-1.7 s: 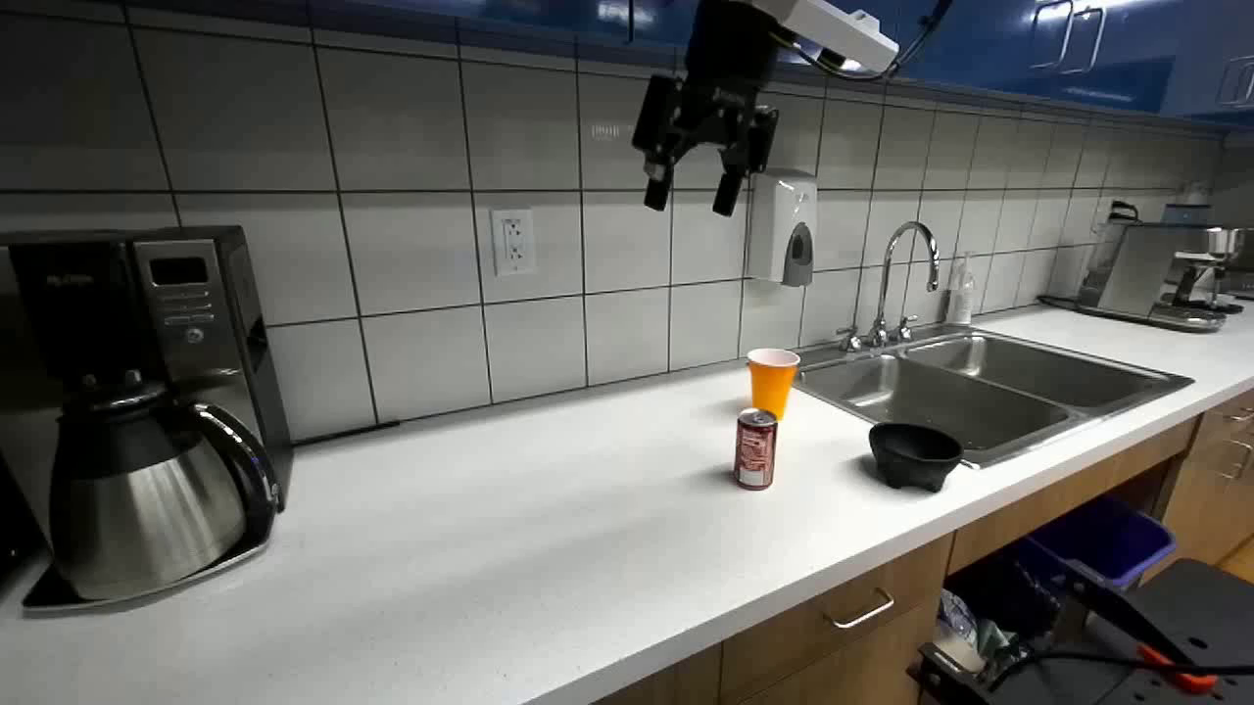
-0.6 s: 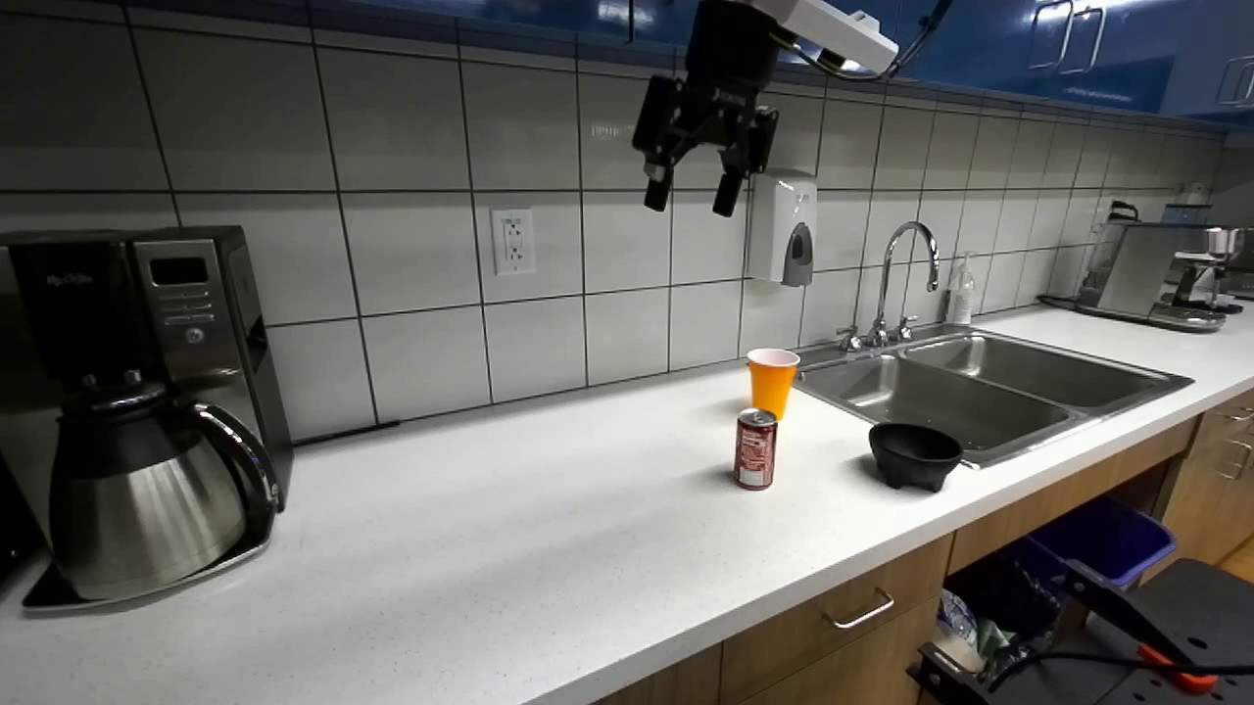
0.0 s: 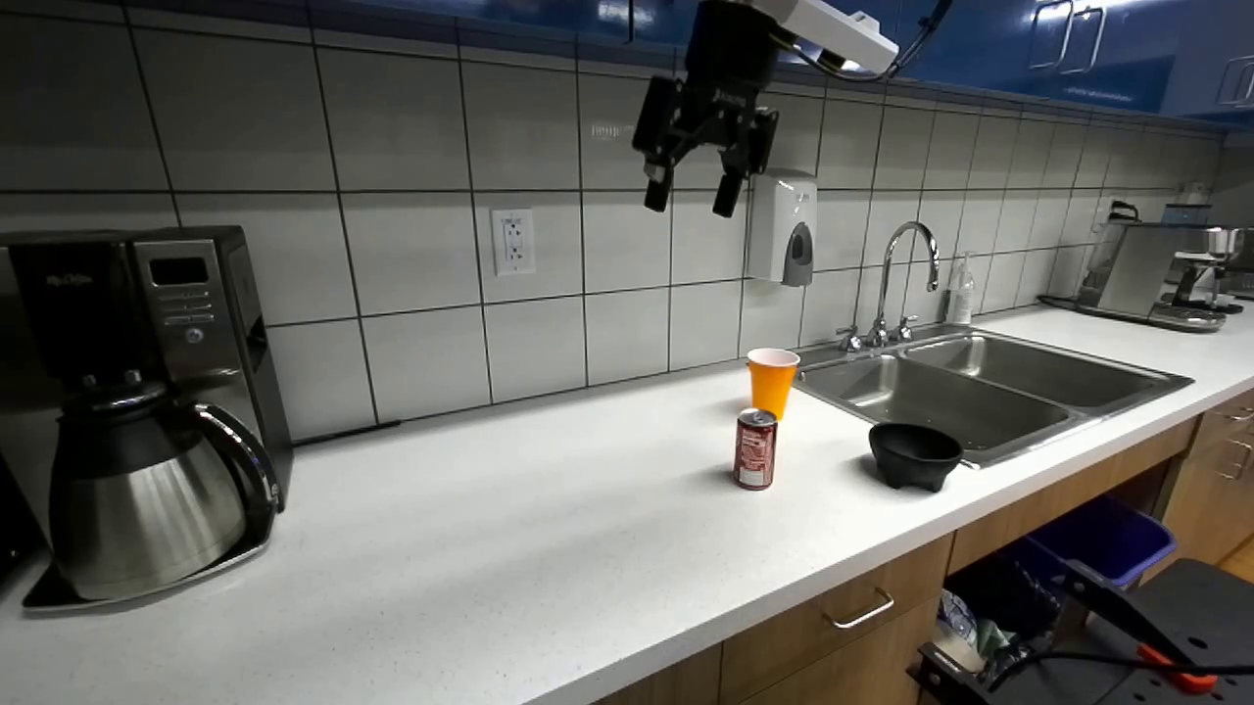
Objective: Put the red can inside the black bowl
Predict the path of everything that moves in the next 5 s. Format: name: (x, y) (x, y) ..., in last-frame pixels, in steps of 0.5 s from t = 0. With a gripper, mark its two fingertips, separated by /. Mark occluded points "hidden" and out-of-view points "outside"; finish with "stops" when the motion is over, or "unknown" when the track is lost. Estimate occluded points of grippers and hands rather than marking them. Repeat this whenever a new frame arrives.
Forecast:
gripper: (717, 213)/(658, 210) (727, 222)/(668, 219) (736, 229)/(675, 226) (739, 256)/(679, 255) (734, 287)/(671, 287) (736, 310)/(668, 311) (740, 337)/(669, 339) (751, 342)/(681, 344) (771, 350)/(702, 350) (787, 369)/(719, 370) (796, 386)/(728, 387)

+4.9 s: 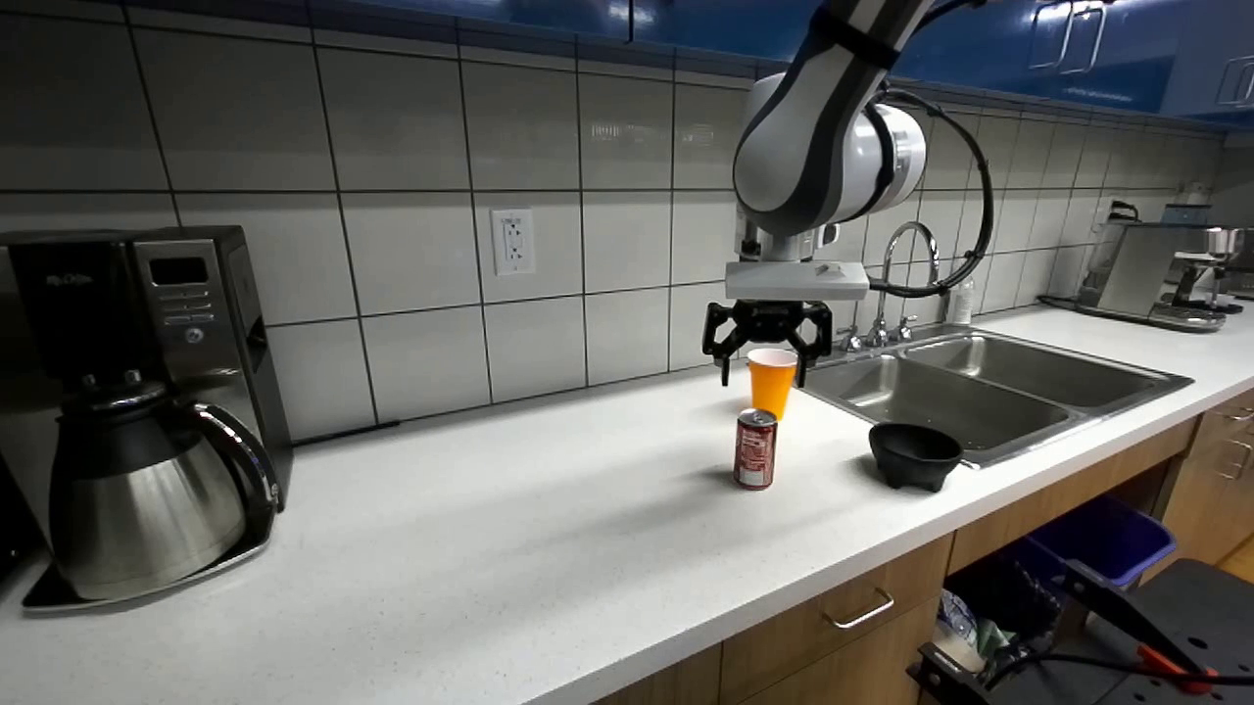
red can: (754, 448) (754, 448) (754, 448) (754, 448) (754, 448) (754, 448) (753, 448) (752, 444) (750, 437) (753, 404) (767, 387)
gripper: (795, 383)/(727, 384) (796, 404)/(730, 404) (791, 413)/(727, 412) (788, 421)/(725, 419) (786, 427)/(725, 425) (786, 435)/(725, 433) (777, 441)/(735, 439) (775, 440)/(735, 439) (773, 428)/(733, 426) (774, 396)/(735, 392) (783, 373)/(744, 369)

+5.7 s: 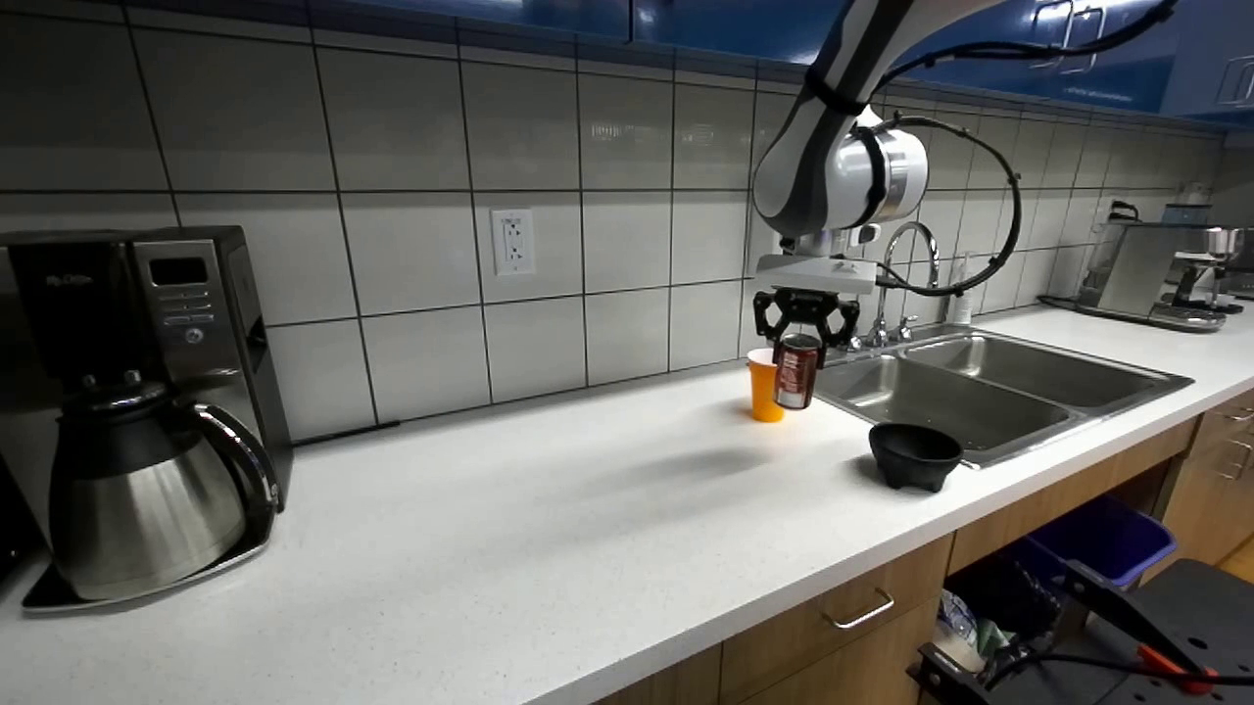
red can: (796, 372) (821, 370) (854, 374) (882, 380) (906, 389) (918, 400) (925, 419) (931, 438) stops
gripper: (819, 366)/(778, 362) (846, 366)/(805, 361) (879, 369)/(837, 364) (910, 372)/(866, 367) (936, 384)/(889, 379) (946, 393)/(899, 389) (950, 414)/(903, 409) (959, 435)/(911, 430) (964, 440)/(916, 435) (973, 432)/(903, 424) (959, 410)/(890, 402)

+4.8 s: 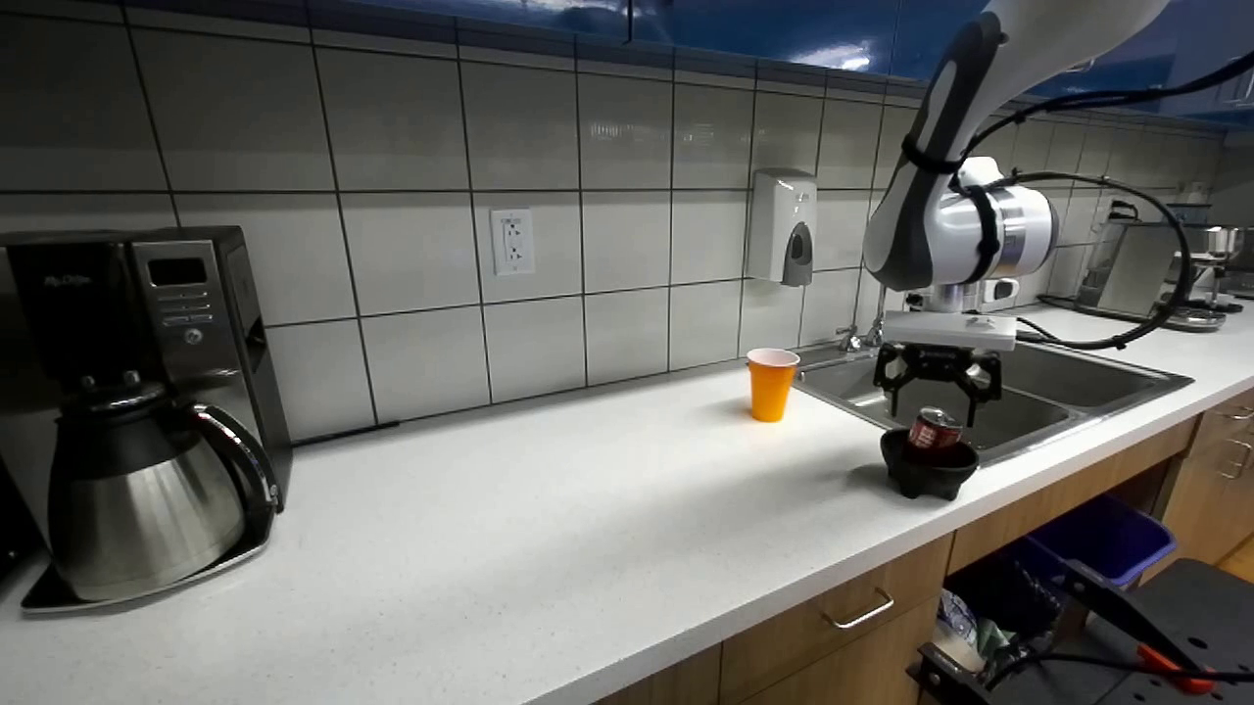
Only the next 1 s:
gripper: (968, 423)/(898, 416) (945, 385)/(878, 378) (933, 358)/(864, 352)

